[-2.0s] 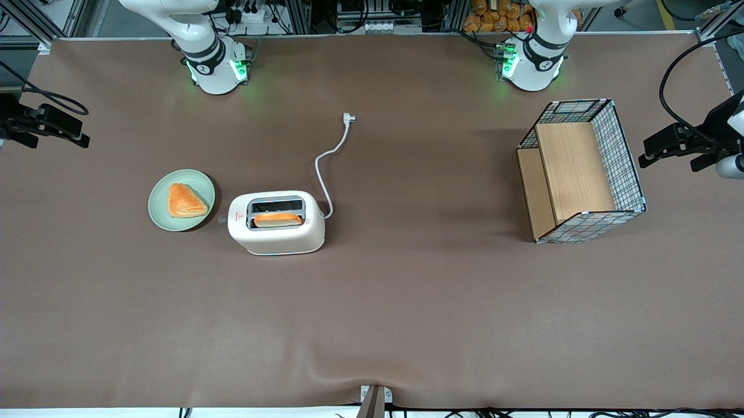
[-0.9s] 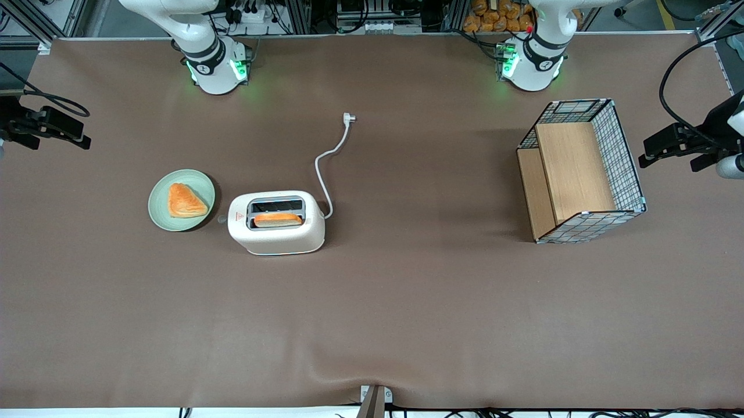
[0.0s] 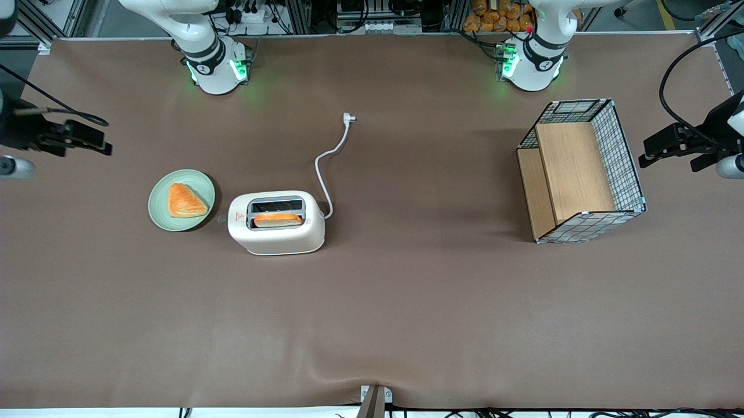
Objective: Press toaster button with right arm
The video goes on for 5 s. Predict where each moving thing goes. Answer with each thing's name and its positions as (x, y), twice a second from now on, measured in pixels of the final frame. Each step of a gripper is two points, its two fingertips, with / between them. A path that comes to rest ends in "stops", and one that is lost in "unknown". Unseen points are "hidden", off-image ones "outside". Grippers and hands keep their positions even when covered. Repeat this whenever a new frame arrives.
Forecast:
gripper: (68, 153)/(110, 151) (125, 176)/(135, 175) (168, 198)/(168, 198) (192, 205)/(192, 205) (205, 217)/(205, 217) (215, 217)/(215, 217) (219, 217)/(219, 217) (222, 216)/(222, 216) (224, 218)/(224, 218) stops

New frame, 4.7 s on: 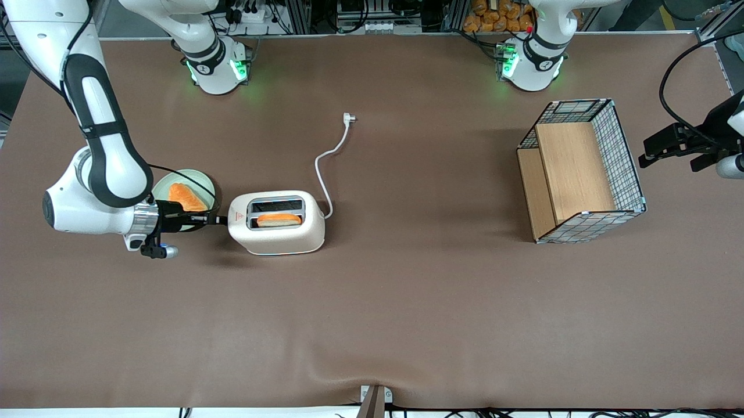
gripper: (226, 220)/(226, 220) (228, 222)/(228, 222) (229, 223)/(230, 223) (230, 223)/(230, 223) (230, 224)/(231, 224) (230, 224)/(231, 224) (230, 224)/(230, 224) (230, 224)/(231, 224) (230, 224)/(231, 224) (229, 226)/(229, 226) (211, 233)/(214, 232)

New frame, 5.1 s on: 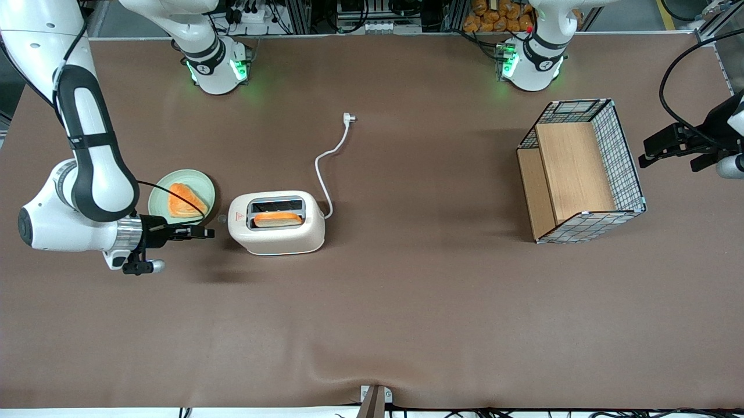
gripper: (206, 234)/(214, 233) (170, 243)/(194, 239) (126, 231)/(157, 227) (75, 192)/(115, 189) (50, 158)/(94, 157) (49, 157)/(95, 156) (43, 158)/(90, 156) stops

